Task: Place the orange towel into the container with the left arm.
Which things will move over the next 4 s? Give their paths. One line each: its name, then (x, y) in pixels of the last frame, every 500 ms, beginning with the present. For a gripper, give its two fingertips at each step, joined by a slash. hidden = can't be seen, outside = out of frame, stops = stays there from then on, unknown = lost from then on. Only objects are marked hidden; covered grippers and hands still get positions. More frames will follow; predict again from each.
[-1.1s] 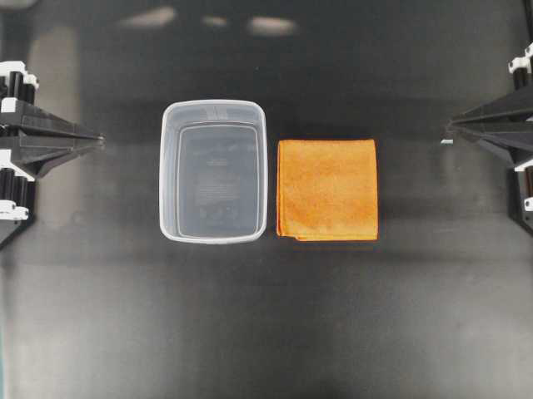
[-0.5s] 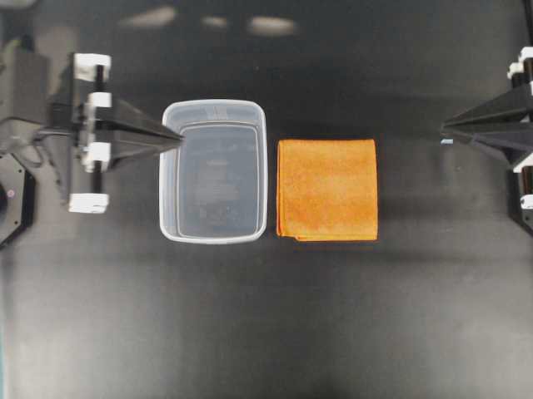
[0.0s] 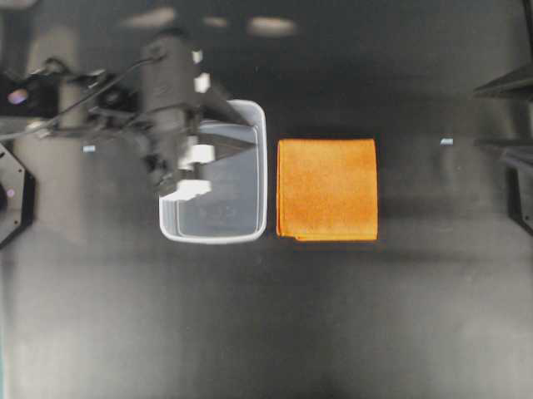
orange towel: (327, 190) (327, 190) (327, 190) (327, 192) (317, 186) (274, 160) (214, 155) (206, 159) (216, 181)
robot's left gripper: (254, 118)/(256, 148) (325, 128)/(328, 186) (345, 162)/(345, 213) (340, 181)/(340, 212) (352, 183)/(352, 192) (284, 146)/(284, 156) (232, 150)/(232, 160) (220, 151)/(220, 160) (220, 125)/(222, 185)
robot's right gripper: (480, 151)/(477, 88) (500, 149)/(496, 86) (506, 144)/(501, 79) stops

